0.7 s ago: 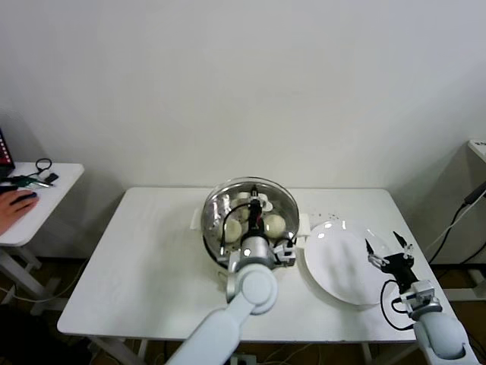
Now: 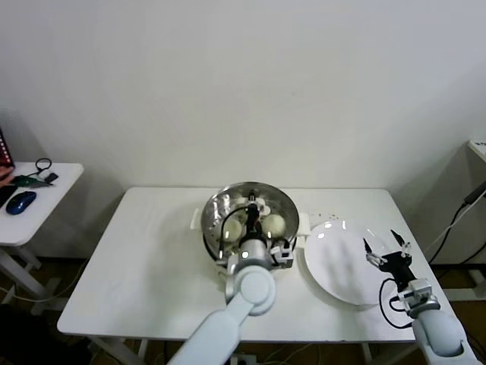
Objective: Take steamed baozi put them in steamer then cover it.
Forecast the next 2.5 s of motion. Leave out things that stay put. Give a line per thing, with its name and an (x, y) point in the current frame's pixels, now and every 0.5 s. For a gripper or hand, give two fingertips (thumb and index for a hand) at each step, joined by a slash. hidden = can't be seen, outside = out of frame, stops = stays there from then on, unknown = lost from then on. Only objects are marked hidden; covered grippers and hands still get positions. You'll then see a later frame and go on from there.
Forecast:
human hand: (7, 170)/(13, 167) (12, 179)/(24, 179) (17, 189)/(34, 190) stops
robot's left gripper: (251, 190)/(251, 192) (252, 191)/(252, 193) (252, 190)/(252, 194) (246, 185)/(247, 203) (230, 185)/(236, 209) (170, 185)/(192, 207)

